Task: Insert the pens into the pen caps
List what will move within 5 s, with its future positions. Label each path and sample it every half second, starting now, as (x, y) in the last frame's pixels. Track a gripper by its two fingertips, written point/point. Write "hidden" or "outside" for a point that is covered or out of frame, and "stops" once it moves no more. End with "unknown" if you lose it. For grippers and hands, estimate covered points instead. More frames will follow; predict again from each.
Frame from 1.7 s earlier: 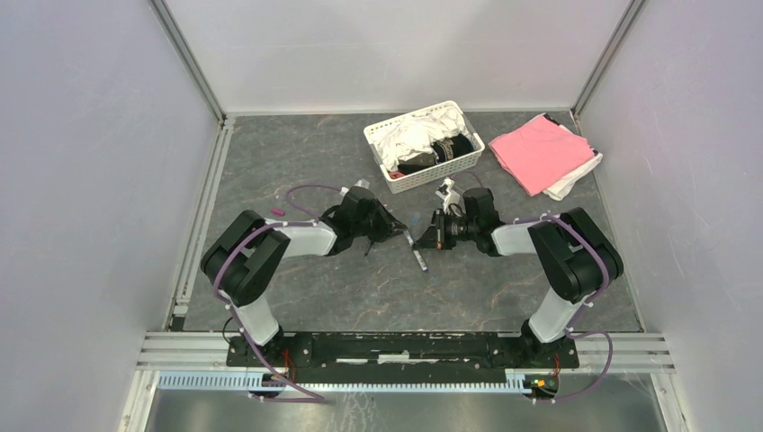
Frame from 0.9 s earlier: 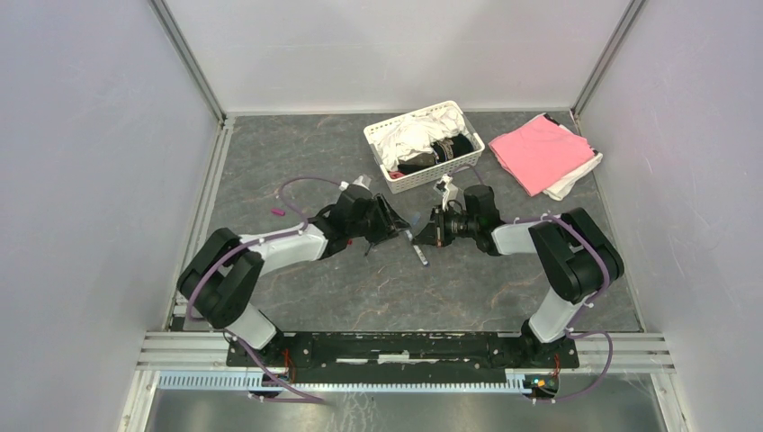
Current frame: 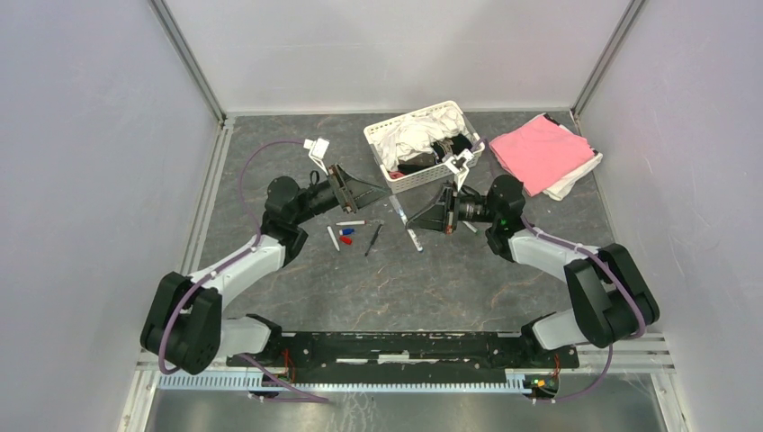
clear pen cap: (395, 204) (396, 207) (398, 209) (399, 211) (404, 215) (405, 215) (408, 216) (409, 212) stops
robot's left gripper: (385, 187)/(390, 189) (401, 201)/(403, 202) (405, 207)/(406, 207) (406, 211)/(407, 211) (410, 216)/(411, 216) (412, 217)/(413, 217) (414, 226)/(416, 226) (410, 230)/(417, 228) (394, 223)/(399, 221) (405, 217)/(409, 217) (410, 220)/(414, 219)
robot's right gripper: (406, 223)/(406, 223) (407, 224)/(407, 224) (407, 225)/(407, 225) (408, 227)/(408, 227) (409, 230)/(409, 230) (412, 231)/(412, 231) (415, 236)/(415, 236) (417, 229)/(417, 229) (415, 229)/(415, 229) stops

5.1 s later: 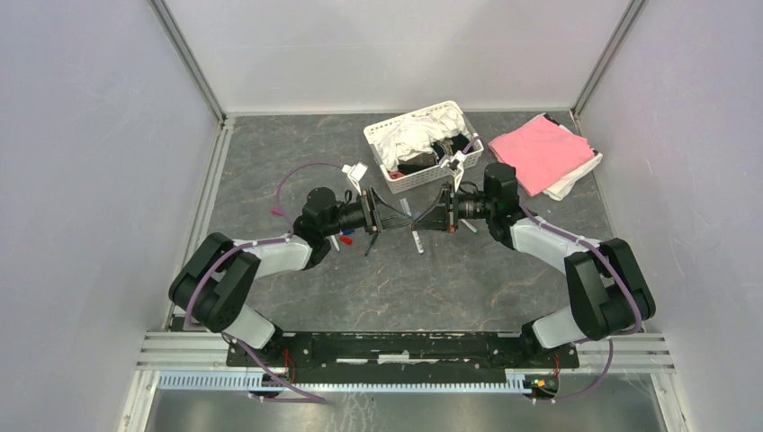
white pen with blue tip: (414, 230) (414, 229) (415, 231) (415, 232) (416, 232) (417, 228) (416, 230) (418, 234) (430, 237) (456, 223) (460, 219)
clear pen cap: (405, 206) (405, 205) (405, 208) (406, 207) (407, 206) (405, 203) (404, 205) (402, 206) (387, 187) (396, 234) (394, 236)
robot's left gripper: (409, 220)/(413, 219) (410, 216)/(414, 215) (410, 214)/(414, 213) (415, 216)/(416, 215) (417, 215)/(417, 215) (416, 210)/(416, 210) (410, 205)/(414, 203) (409, 202)/(409, 202) (389, 175)/(389, 175) (402, 235)/(402, 235) (384, 233)/(395, 233)
robot's right gripper: (412, 225)/(412, 225) (412, 224)/(412, 224) (413, 226)/(413, 226) (413, 225)/(413, 225) (413, 228)/(413, 225) (411, 233)/(411, 233) (410, 235)/(410, 235) (412, 236)/(412, 236) (420, 250)/(420, 250) (452, 225)/(452, 225) (456, 221)/(456, 221)

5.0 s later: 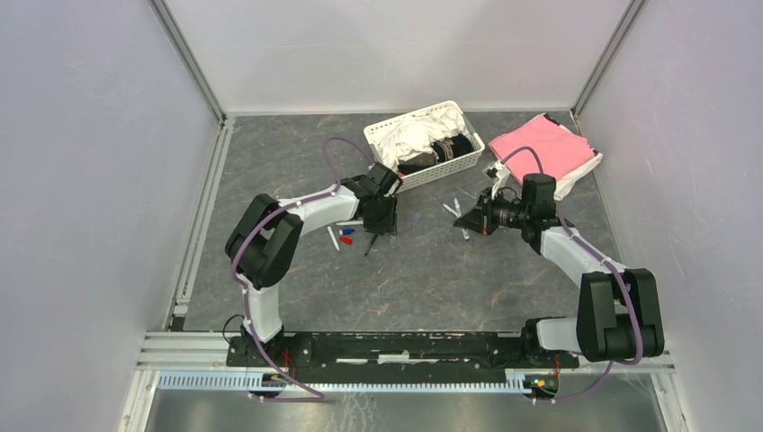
white pen with blue tip: (460, 218) (472, 211) (474, 213) (476, 215) (476, 215) (476, 215) (472, 223) (467, 233) (458, 241) (439, 246) (423, 249)
robot's left gripper: (384, 233)/(395, 233) (405, 196)/(417, 198) (417, 208)/(429, 210) (413, 214)/(424, 217) (414, 217)/(422, 220) (413, 222)/(420, 225) (413, 220)/(421, 224) (418, 221)/(418, 221) (410, 222)/(410, 222) (411, 211)/(411, 211) (413, 210)/(413, 210)
robot's right gripper: (456, 221)/(456, 221) (467, 216)/(467, 216) (472, 217)/(472, 217) (472, 219)/(472, 219) (472, 219)/(472, 219) (471, 219)/(471, 219) (471, 217)/(471, 217) (472, 221)/(472, 221) (449, 256)/(449, 256) (425, 258)/(425, 258) (418, 254)/(418, 254)

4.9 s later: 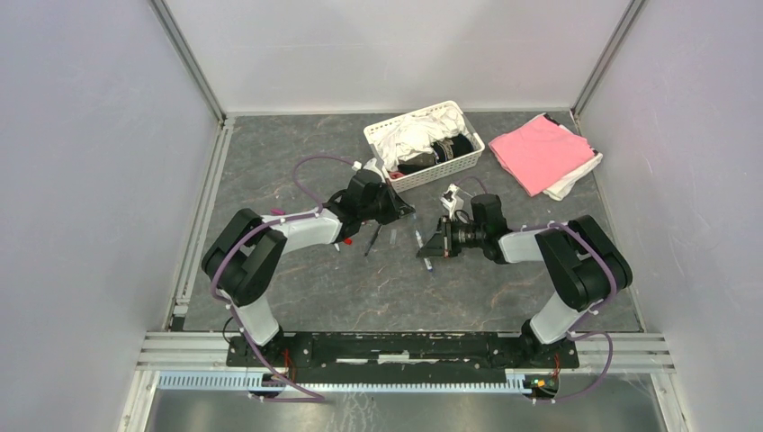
white pen with blue tip: (423, 249) (421, 247) (421, 245) (419, 243) (417, 238) (416, 232) (420, 224) (427, 203) (434, 184) stops
translucent blue pen cap: (415, 216) (415, 216) (415, 218) (414, 219) (413, 215) (411, 208) (413, 200) (422, 180) (430, 161) stops
robot's left gripper: (413, 210)/(413, 210) (413, 210)/(413, 210) (413, 213)/(413, 213) (414, 214)/(414, 214) (414, 215)/(414, 215) (411, 209)/(411, 209) (402, 202)/(416, 202) (394, 174)/(410, 181) (412, 151)/(428, 151) (429, 146)/(440, 144) (428, 151)/(440, 150)
robot's right gripper: (418, 254)/(418, 254) (416, 251)/(416, 251) (416, 248)/(416, 248) (414, 245)/(414, 245) (413, 243)/(413, 243) (411, 235)/(411, 235) (413, 230)/(413, 230) (419, 218)/(419, 218) (427, 181)/(427, 181) stops

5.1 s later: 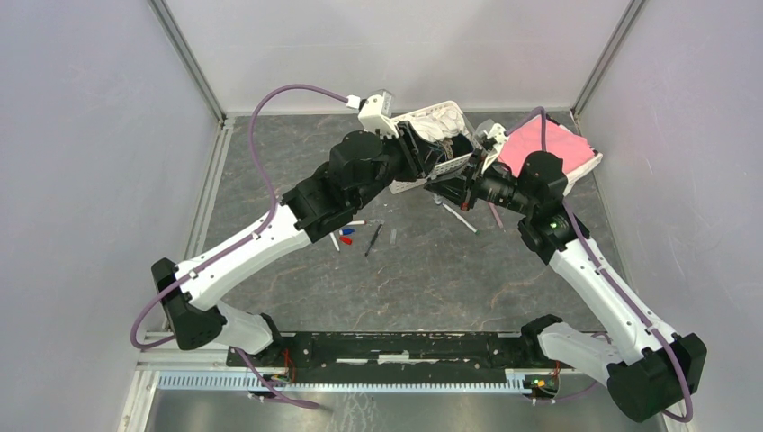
white pen with blue tip: (433, 184) (433, 184) (433, 187) (434, 195) (435, 195) (433, 186) (427, 180) (422, 184) stops
translucent blue pen cap: (430, 160) (431, 160) (432, 163) (432, 170) (434, 170) (427, 164) (423, 159) (417, 161) stops
robot's left gripper: (429, 148)/(441, 147) (431, 145)/(441, 144) (436, 149)/(437, 149) (441, 162)/(441, 162) (446, 165)/(447, 165) (436, 159)/(436, 159) (433, 154)/(434, 155) (438, 166)/(439, 166) (427, 170)/(427, 170) (425, 172)/(426, 172) (426, 165)/(427, 165)
robot's right gripper: (427, 181)/(427, 181) (427, 182)/(427, 182) (427, 183)/(427, 183) (425, 192)/(425, 192) (426, 193)/(426, 193) (427, 183)/(427, 183) (420, 177)/(420, 177) (416, 185)/(416, 185) stops

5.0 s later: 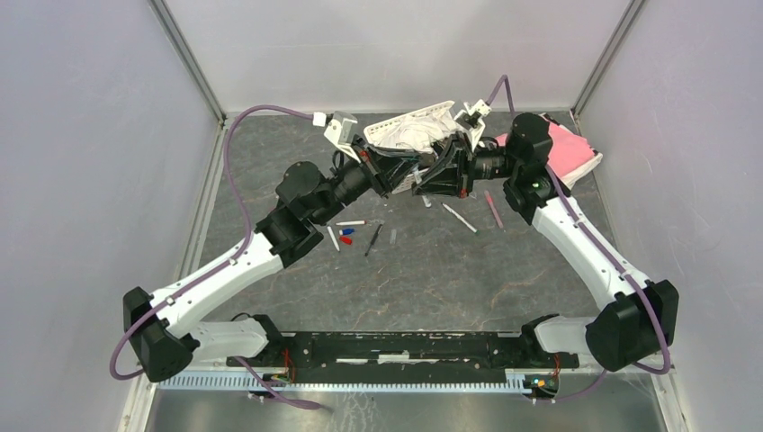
white pen with blue tip: (421, 185) (416, 185) (439, 193) (462, 201) (484, 209) (476, 211) stops
translucent blue pen cap: (414, 161) (410, 160) (431, 170) (453, 181) (474, 192) (467, 196) stops
robot's left gripper: (425, 164)/(426, 164) (417, 175)/(427, 177) (395, 176)/(413, 180) (384, 159)/(405, 164) (376, 171)/(403, 170) (371, 160)/(399, 158) (363, 172)/(391, 171) (362, 197)/(385, 195) (364, 218)/(376, 218) (367, 229)/(377, 230) (370, 242)/(381, 244)
robot's right gripper: (413, 183)/(413, 183) (409, 186)/(409, 186) (412, 186)/(412, 186) (438, 186)/(438, 186) (484, 216)/(486, 215) (482, 212)/(487, 209) (473, 200)/(479, 196) (460, 204)/(465, 198) stops

